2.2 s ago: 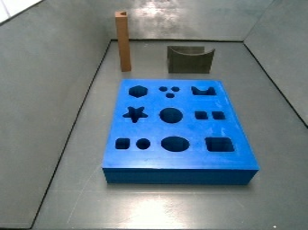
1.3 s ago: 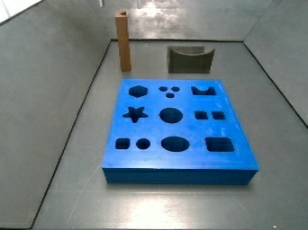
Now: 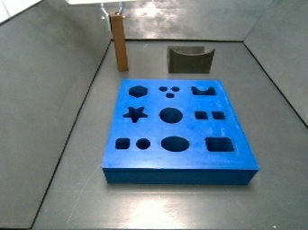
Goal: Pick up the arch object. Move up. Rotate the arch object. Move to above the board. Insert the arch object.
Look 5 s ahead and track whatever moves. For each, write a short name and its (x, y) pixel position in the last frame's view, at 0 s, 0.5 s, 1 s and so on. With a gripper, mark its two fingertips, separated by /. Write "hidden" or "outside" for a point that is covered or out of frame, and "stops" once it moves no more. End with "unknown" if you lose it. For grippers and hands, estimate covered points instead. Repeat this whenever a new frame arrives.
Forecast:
brown arch peg: (120, 43) (118, 37) (116, 31) (114, 25) (131, 9) (136, 3) (134, 9) (134, 26) (135, 42) stops
gripper: (124, 30)/(110, 31) (121, 31)/(107, 32) (120, 29)/(106, 30) (118, 11)/(103, 12) outside outside outside (140, 13)/(125, 12) (141, 32)/(127, 32) (150, 21)/(118, 21) (149, 2)/(115, 1)

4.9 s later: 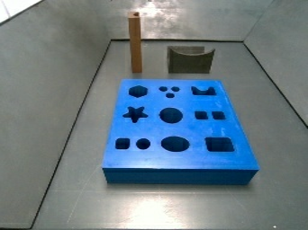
brown arch peg: (136, 43) (136, 43) (136, 43) (136, 43) (136, 43) (136, 43) (136, 43) (136, 38) (135, 25) (133, 7) (135, 3)
gripper: (149, 1)/(115, 1) (148, 3)/(117, 0) (144, 5)/outside (140, 6)/outside (134, 7)/outside (130, 10)/(132, 1) (131, 32)/(133, 22) (133, 36)/(134, 31) (131, 17)/(132, 12) outside outside

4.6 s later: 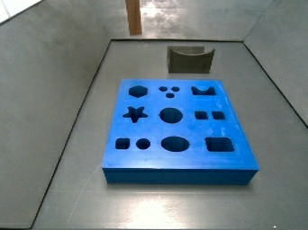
brown arch peg: (133, 4) (136, 3) (143, 2) (155, 3) (156, 3) (150, 3) (155, 3) (167, 4) (181, 7) (194, 14) (202, 23)
gripper: outside outside outside outside outside outside outside outside outside outside (223, 2)/(198, 2)

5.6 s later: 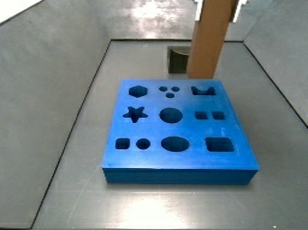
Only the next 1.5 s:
brown arch peg: (209, 34) (215, 40) (223, 44) (217, 51)
gripper: (227, 23)/(205, 22) (231, 31)/(209, 30) (238, 36)/(217, 35) (232, 44)/(212, 43)

